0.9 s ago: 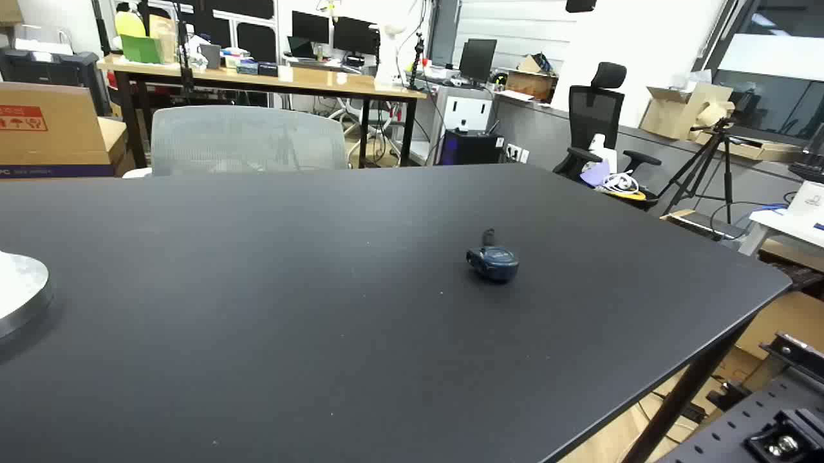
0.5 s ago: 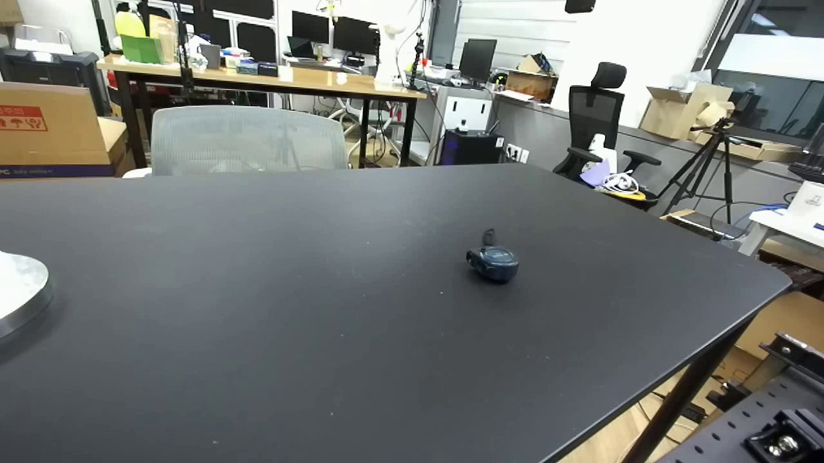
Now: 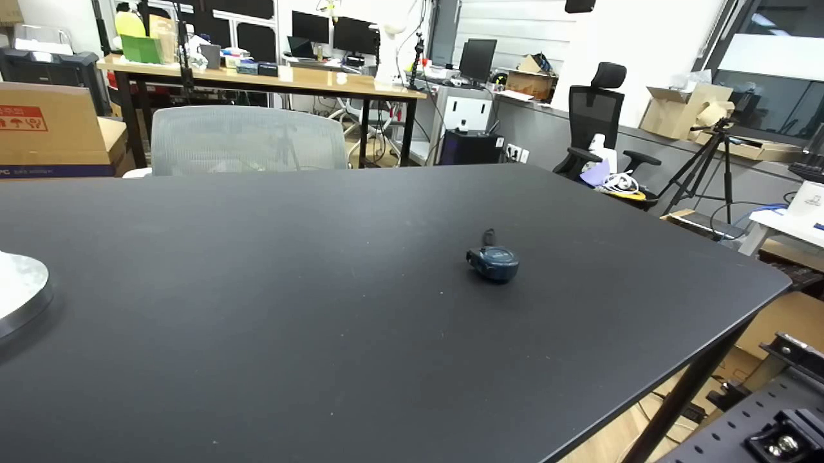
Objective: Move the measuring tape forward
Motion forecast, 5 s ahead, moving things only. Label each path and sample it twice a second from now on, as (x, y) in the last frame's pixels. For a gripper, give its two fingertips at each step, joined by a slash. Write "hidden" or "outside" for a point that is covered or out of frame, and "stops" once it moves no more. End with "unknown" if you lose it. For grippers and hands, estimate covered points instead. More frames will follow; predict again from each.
gripper: (574, 5)/outside (553, 18)/outside (528, 69)/(479, 76) (532, 143)/(491, 160) (525, 177)/(485, 193) (511, 195)/(462, 198) (530, 212)/(478, 212) (541, 236)/(490, 238) (536, 243)/(487, 247) (527, 247)/(479, 253) (525, 255)/(477, 262)

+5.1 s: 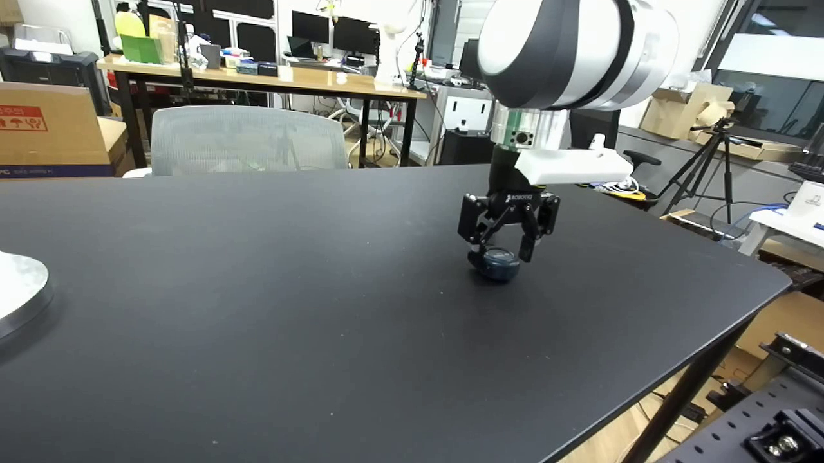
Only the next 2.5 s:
dark blue measuring tape: (496, 264) (497, 260) (476, 231) (447, 209) (435, 223) (430, 233)
gripper: (523, 258)/(478, 264) (513, 260)/(479, 265) (490, 229)/(458, 234) (461, 210)/(429, 215) (449, 223)/(417, 230) (446, 230)/(411, 237)

